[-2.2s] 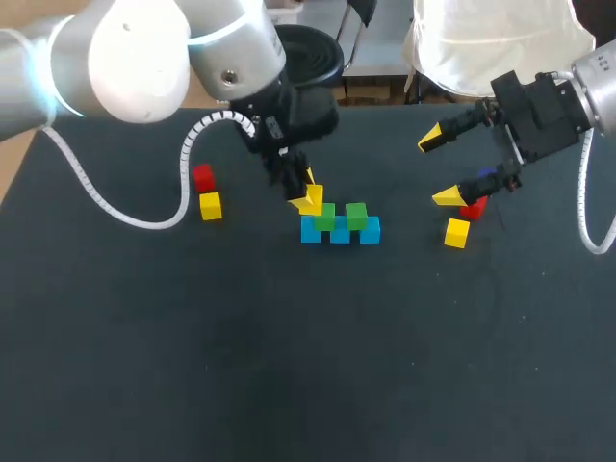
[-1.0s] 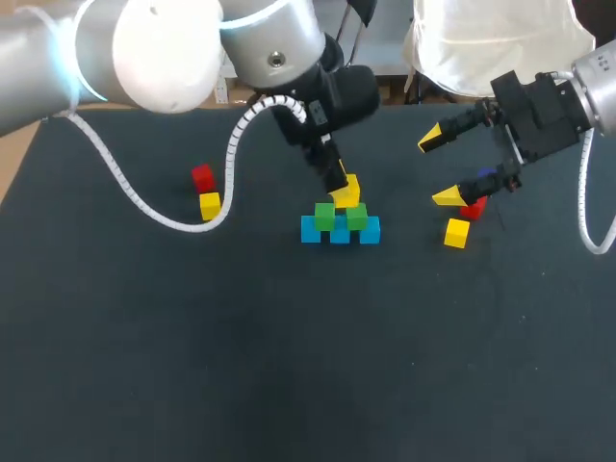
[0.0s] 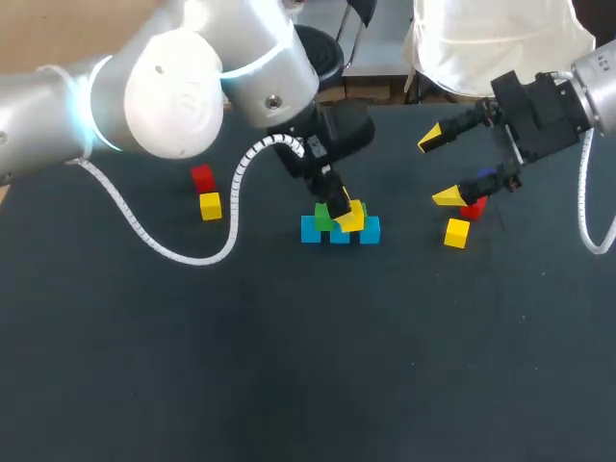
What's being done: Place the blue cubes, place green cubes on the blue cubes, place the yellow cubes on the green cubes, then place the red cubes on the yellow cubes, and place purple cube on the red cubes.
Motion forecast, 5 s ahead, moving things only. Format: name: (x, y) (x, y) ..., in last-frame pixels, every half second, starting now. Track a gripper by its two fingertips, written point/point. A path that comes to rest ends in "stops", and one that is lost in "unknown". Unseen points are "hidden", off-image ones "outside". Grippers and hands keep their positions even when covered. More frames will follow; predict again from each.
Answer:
yellow cube: (351, 216) (348, 211) (348, 209) (347, 210) (346, 210) (346, 209) stops
robot's left gripper: (345, 206)/(348, 220) (343, 200)/(345, 215) (344, 199)/(346, 213) (341, 198)/(343, 212) (341, 201)/(343, 215) (340, 198)/(342, 212) stops

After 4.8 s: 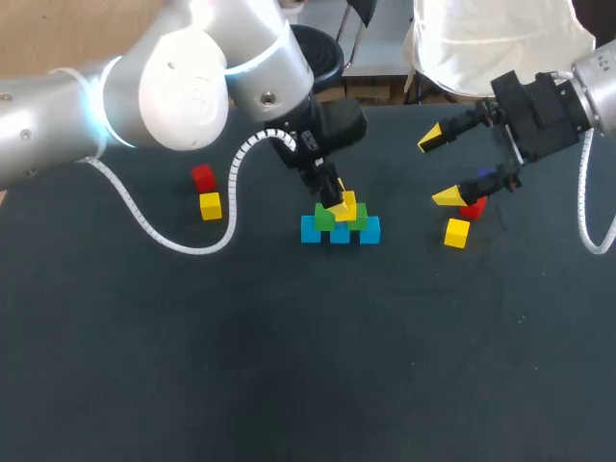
robot's left gripper: (340, 196)/(342, 210) (339, 193)/(341, 207) (339, 195)/(341, 208) (339, 194)/(341, 207) (338, 192)/(340, 205) (338, 193)/(340, 206) (337, 185)/(342, 214) (343, 167)/(347, 205) (320, 152)/(319, 188) (288, 143)/(287, 176) (283, 144)/(282, 177)

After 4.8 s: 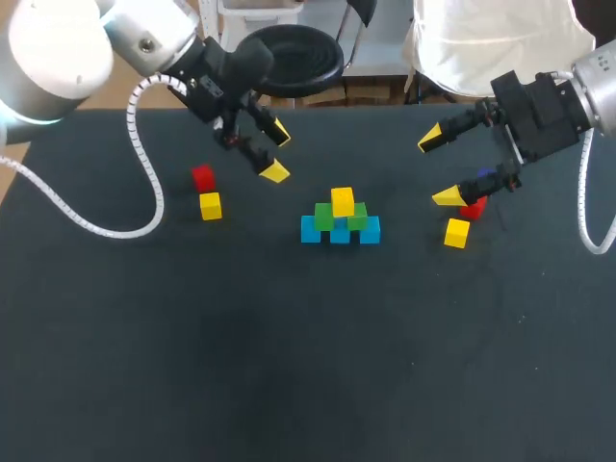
robot's right gripper: (435, 198)/(422, 149) (435, 198)/(422, 149) (465, 233)/(458, 192) (494, 272)/(490, 224) (496, 279)/(496, 233) (502, 267)/(499, 225) (479, 262)/(473, 221) (476, 265)/(470, 223) (470, 257)/(465, 215) (471, 251)/(462, 210) (462, 250)/(453, 210)

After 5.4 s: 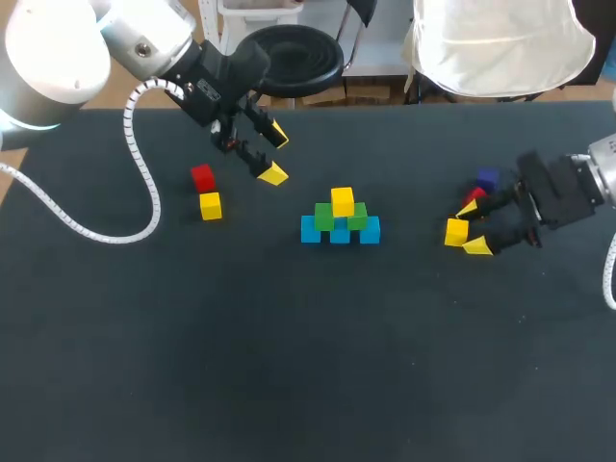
yellow cube: (456, 232) (456, 235) (457, 234) (464, 222) (459, 209) (453, 206) (425, 192) (408, 193) (394, 198) (384, 201) (381, 204)
robot's right gripper: (465, 248)/(460, 220) (463, 249)/(457, 221) (459, 241)/(457, 226) (472, 226)/(470, 212) (463, 214)/(460, 199) (462, 211)/(460, 196) (429, 193)/(428, 179) (415, 188)/(414, 174) (395, 204)/(392, 190) (383, 206)/(381, 191) (384, 210)/(382, 194)

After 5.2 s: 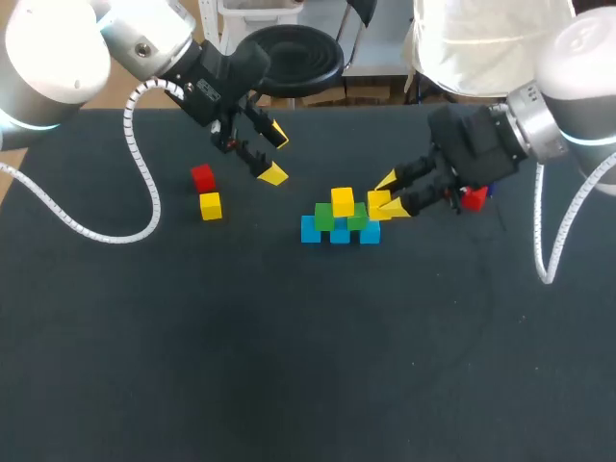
yellow cube: (379, 205) (378, 209) (375, 208) (372, 207) (370, 205) (368, 204) stops
robot's right gripper: (383, 210)/(380, 195) (381, 213)/(378, 198) (377, 213)/(374, 198) (376, 212)/(373, 197) (374, 210)/(371, 196) (373, 208)/(370, 194) (371, 208)/(369, 194) (368, 207)/(366, 194) stops

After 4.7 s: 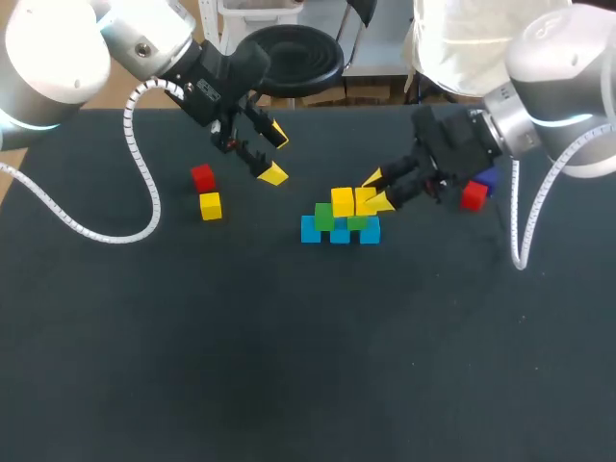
robot's left gripper: (283, 144)/(282, 178) (283, 144)/(282, 178) (283, 144)/(282, 178) (283, 144)/(282, 178) (283, 144)/(282, 178) (283, 144)/(282, 178) (283, 144)/(282, 178) (283, 144)/(282, 178) (283, 144)/(281, 177) (236, 150)/(237, 183) (218, 158)/(216, 190)
robot's right gripper: (369, 205)/(367, 192) (368, 204)/(365, 191) (366, 203)/(364, 190) (365, 207)/(362, 189) (368, 214)/(362, 176) (381, 214)/(375, 175) (403, 216)/(399, 174) (410, 219)/(405, 176) stops

